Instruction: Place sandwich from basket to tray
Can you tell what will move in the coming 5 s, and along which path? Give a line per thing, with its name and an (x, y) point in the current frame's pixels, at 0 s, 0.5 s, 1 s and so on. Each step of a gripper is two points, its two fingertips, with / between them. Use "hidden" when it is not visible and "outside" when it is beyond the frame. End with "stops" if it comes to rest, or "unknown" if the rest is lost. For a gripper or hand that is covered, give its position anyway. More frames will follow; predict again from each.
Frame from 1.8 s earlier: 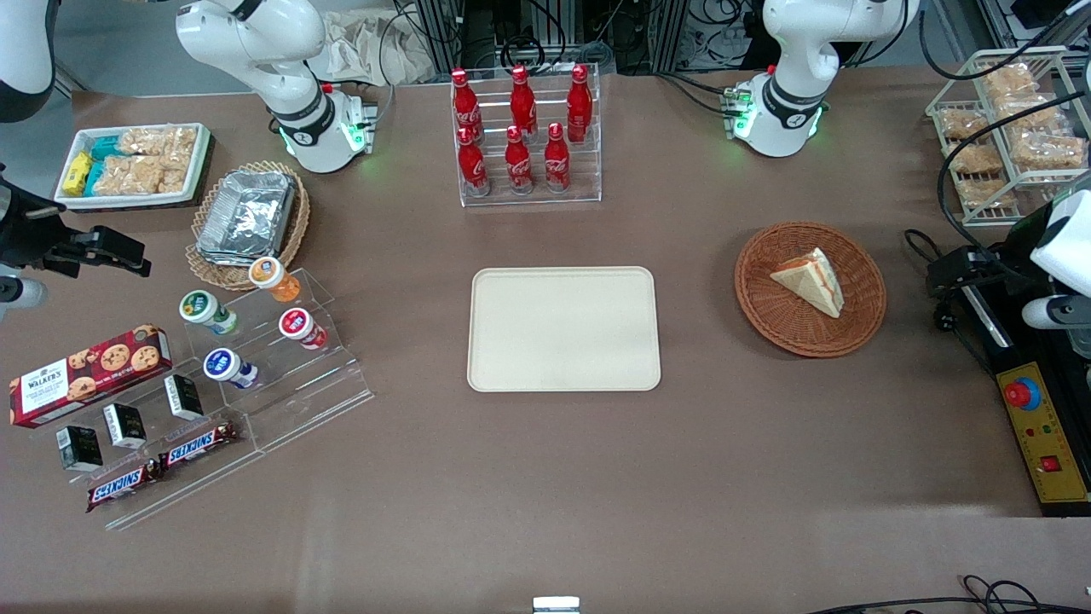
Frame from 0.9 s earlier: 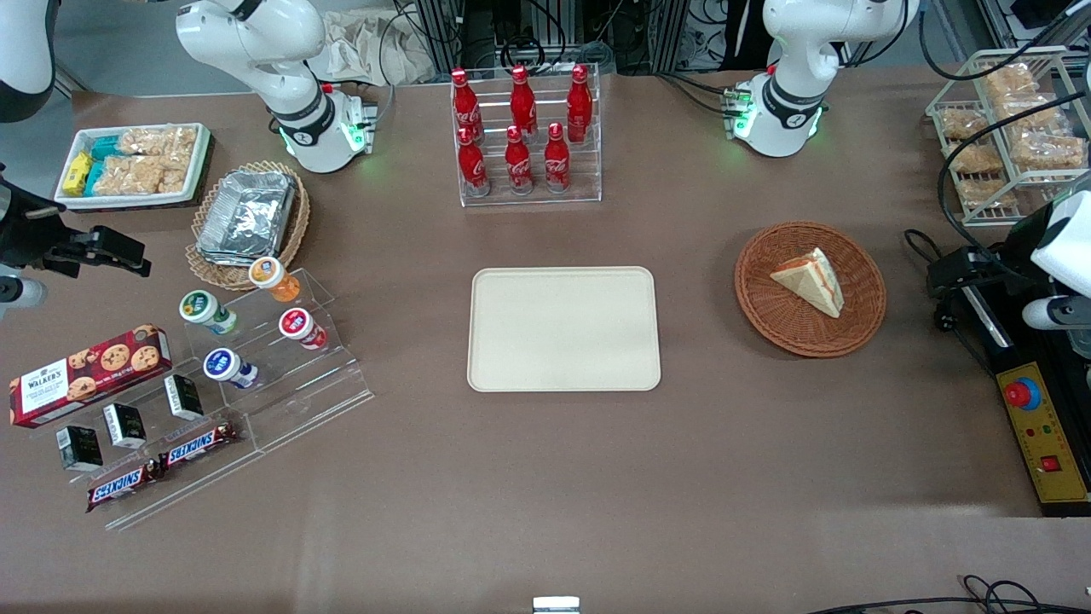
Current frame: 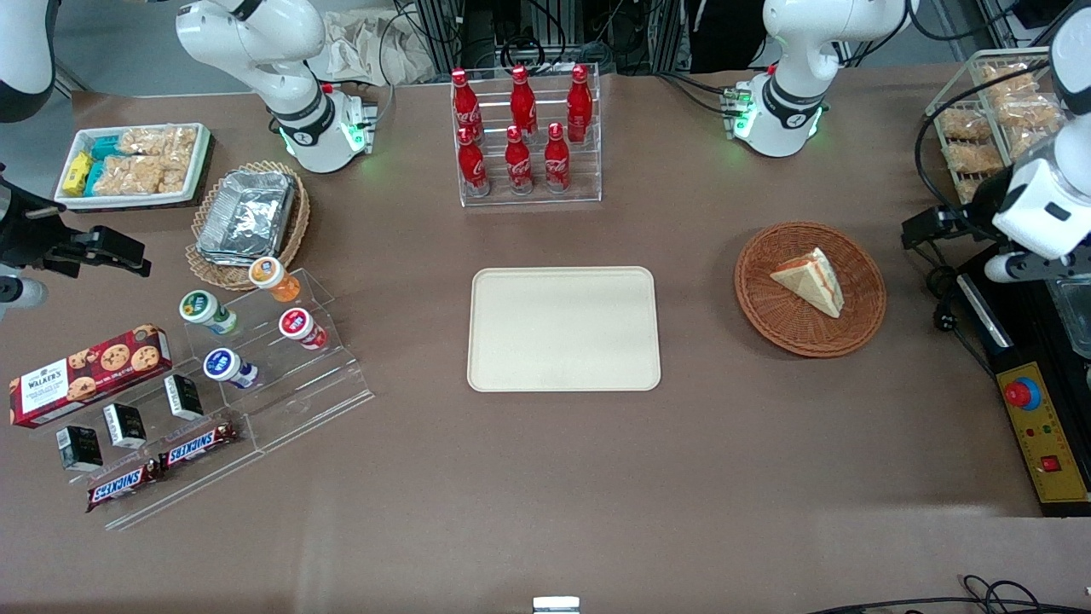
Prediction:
triangular sandwich: (811, 281) (811, 281) (811, 281) (811, 281) (811, 281) (811, 281) (811, 282) (810, 283) (818, 280) (862, 275) (818, 284)
gripper: (906, 244)/(968, 237) (874, 236)/(923, 214) (860, 250)/(897, 223) (836, 265)/(866, 236) (808, 274)/(833, 245) (802, 289)/(822, 257) (798, 292)/(811, 263) (798, 285)/(804, 272) (808, 280)/(815, 267) (851, 269)/(860, 256) (860, 271)/(872, 259)

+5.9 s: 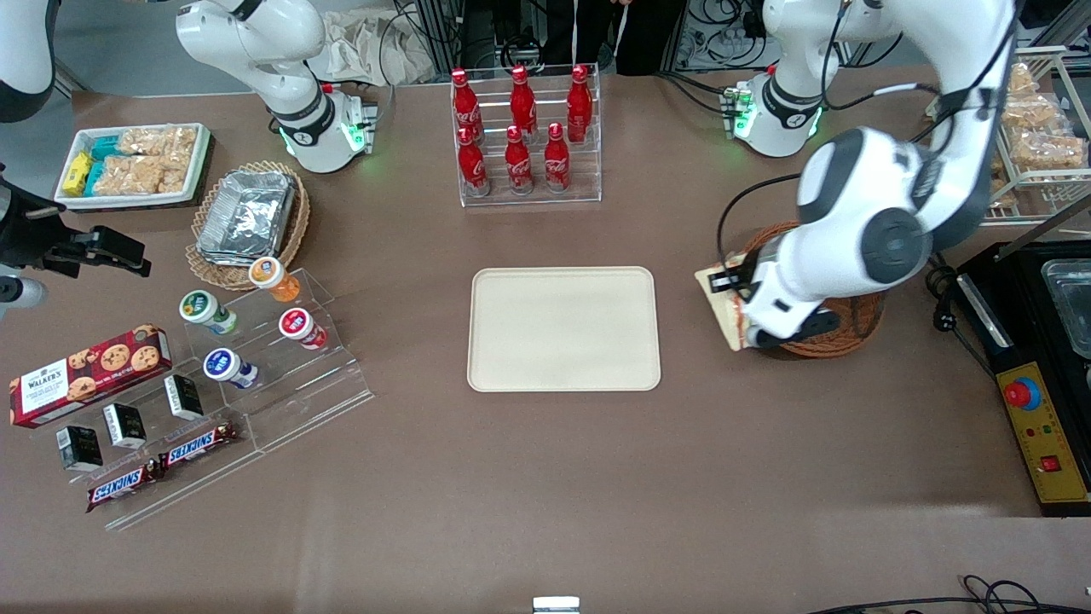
triangular sandwich: (730, 304) hidden hidden hidden hidden hidden hidden (632, 326) stops
gripper: (720, 283)/(737, 278) (668, 294)/(684, 292) (643, 307)/(658, 307) (634, 311)/(649, 312) (629, 308)/(644, 309) (617, 307)/(659, 311) (628, 312)/(676, 315) (701, 299)/(756, 300) (805, 286)/(864, 289) (880, 273)/(944, 277) (943, 265)/(1016, 266)

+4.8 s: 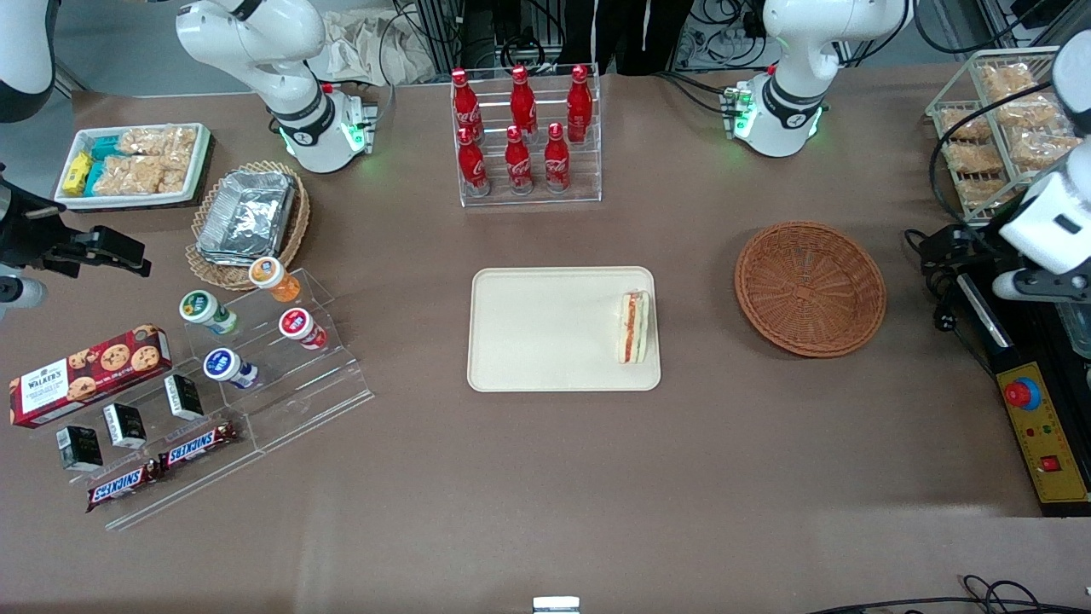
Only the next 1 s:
gripper: (923, 270)/(991, 272) (954, 271)/(1027, 271) (952, 274)/(1026, 275)

